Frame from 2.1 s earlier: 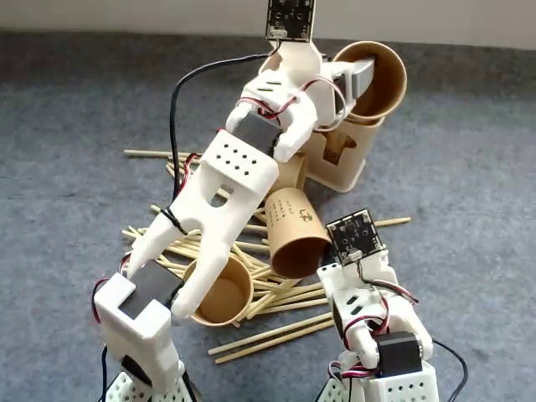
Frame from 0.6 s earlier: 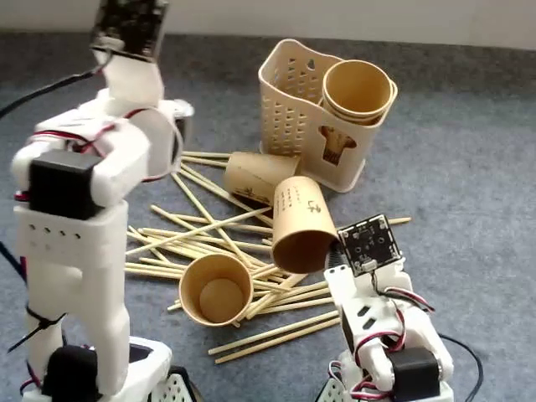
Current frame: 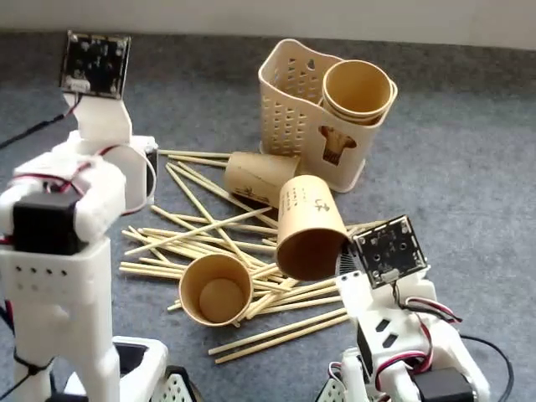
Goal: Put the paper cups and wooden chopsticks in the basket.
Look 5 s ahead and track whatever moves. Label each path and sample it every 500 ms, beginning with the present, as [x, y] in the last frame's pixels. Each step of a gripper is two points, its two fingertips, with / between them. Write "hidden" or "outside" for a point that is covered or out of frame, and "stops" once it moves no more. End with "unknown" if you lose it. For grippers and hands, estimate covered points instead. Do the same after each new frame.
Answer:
brown paper cup: [311, 229] [320, 212] [333, 168] [348, 120] [353, 99] [358, 83] [357, 86] [357, 89] stops
left gripper: [139, 166]/[149, 164] [131, 207]/[140, 204] [134, 237]/[142, 233] [132, 238]/[140, 233] [127, 226]/[134, 222] [122, 216]/[129, 213] stops
right gripper: [344, 241]/[351, 238] [358, 223]/[365, 220] [375, 178]/[383, 174] [389, 128]/[399, 124] [390, 103]/[399, 101] [389, 84]/[399, 82] [383, 84]/[399, 84] [377, 85]/[398, 86] [360, 102]/[385, 101] [325, 143]/[351, 137] [290, 184]/[318, 173]

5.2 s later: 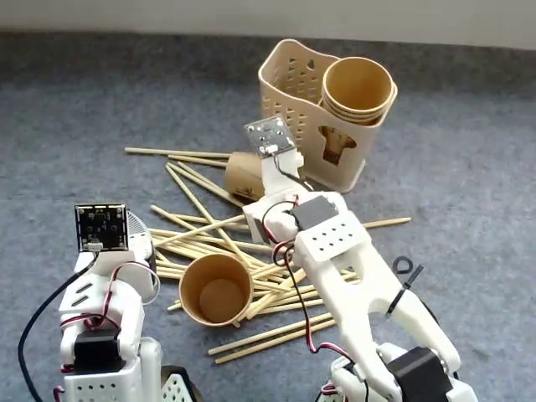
brown paper cup: [216, 290] [216, 290] [216, 290] [216, 290] [216, 290] [216, 290] [216, 290] [216, 290] [210, 278] [207, 248] [202, 209]
brown paper cup: [265, 180] [264, 181] [254, 184] [245, 184] [250, 193] [253, 201] stops
left gripper: [122, 216]/[129, 213] [122, 216]/[129, 213] [122, 216]/[129, 213] [122, 216]/[128, 212] [106, 215]/[116, 209] [118, 224]/[132, 219] [141, 242]/[159, 242] [163, 262]/[188, 268] [178, 268]/[191, 273] [177, 241]/[186, 244] [171, 208]/[179, 209]
right gripper: [276, 201]/[305, 188] [278, 203]/[304, 191] [271, 209]/[286, 202] [264, 211]/[272, 206] [265, 223]/[273, 218] [264, 228]/[273, 223] stops

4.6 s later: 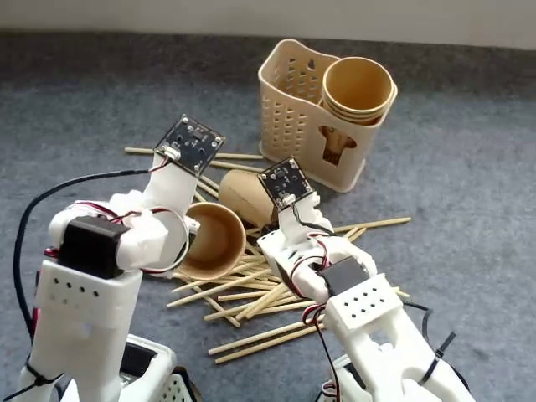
brown paper cup: [207, 241] [201, 201] [222, 124] [255, 78] [304, 77] [353, 77] [373, 78] [364, 83] [358, 86] stops
brown paper cup: [255, 200] [256, 201] [257, 204] [258, 206] [260, 207] [261, 208] [261, 209] [261, 209] [261, 209] [262, 211] [264, 207]
left gripper: [177, 234]/[186, 237] [169, 201]/[178, 202] [181, 122]/[189, 123] [209, 76]/[218, 76] [262, 78]/[273, 77] [315, 80]/[328, 78] [334, 77]/[357, 71] [313, 59]/[335, 49] [291, 42]/[308, 40] [220, 74]/[234, 74] [171, 121]/[181, 120]
right gripper: [267, 227]/[276, 222] [268, 229]/[276, 224] [268, 235]/[276, 230] [268, 238]/[276, 233] [268, 240]/[276, 235] [269, 241]/[276, 236] [269, 242]/[276, 237] [269, 242]/[276, 237] [269, 242]/[276, 237] [270, 245]/[278, 240] [274, 243]/[281, 239]

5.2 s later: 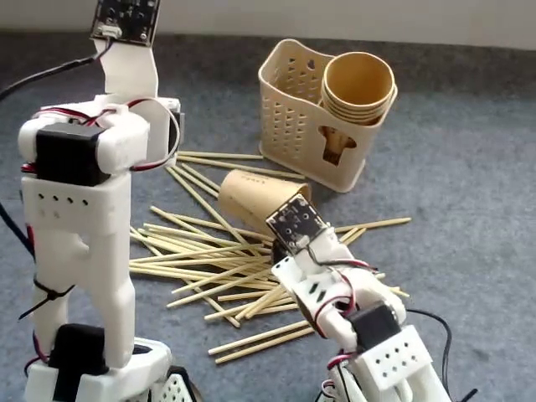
brown paper cup: [265, 203] [263, 195] [261, 199] [269, 202] [279, 199] [289, 196] [322, 161] [368, 95] [387, 55] [369, 65] [360, 79]
left gripper: [166, 136]/[176, 136] [178, 168]/[188, 169] [200, 191]/[210, 193] [203, 209]/[212, 210] [174, 218]/[183, 217] [145, 226]/[153, 223] [131, 228]/[139, 224] [139, 238]/[147, 238] stops
right gripper: [276, 240]/[283, 236] [276, 236]/[284, 232] [274, 236]/[282, 233] [278, 234]/[287, 231] [289, 231]/[298, 228] [300, 228]/[309, 226] [332, 193]/[340, 191] [372, 118]/[381, 116] [394, 67]/[403, 64] [375, 73]/[386, 69] [364, 80]/[383, 74]

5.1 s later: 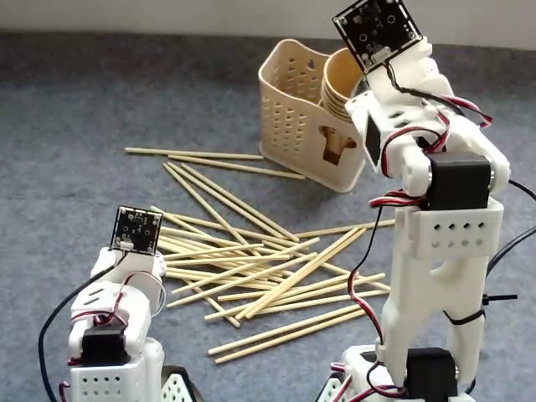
right gripper: [363, 82]/[384, 75] [358, 97]/[374, 92] [357, 101]/[367, 98] [361, 82]/[369, 79] [353, 99]/[361, 96] [363, 89]/[371, 86] [338, 164]/[348, 162] [337, 211]/[348, 209] [328, 237]/[348, 241] [317, 247]/[341, 257] [307, 247]/[332, 262]

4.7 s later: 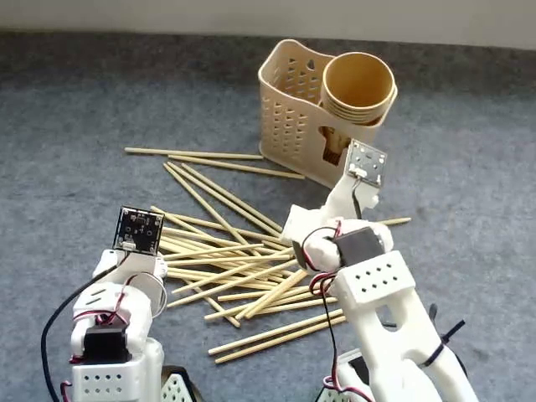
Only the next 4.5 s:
wooden chopstick: [296, 273] [296, 273] [265, 288] [267, 285] [278, 269] [296, 237] [312, 219] [306, 197] [307, 139] [330, 82]
wooden chopstick: [306, 273] [306, 273] [274, 279] [275, 273] [284, 264] [295, 243] [310, 226] [305, 203] [303, 145] [327, 106]
right gripper: [312, 248]/[337, 261] [304, 246]/[329, 263] [303, 236]/[313, 243] [307, 222]/[315, 227] [322, 209]/[329, 213] [332, 193]/[339, 194] [339, 177]/[346, 177] [326, 158]/[335, 159] [333, 115]/[345, 115] [348, 74]/[363, 79]

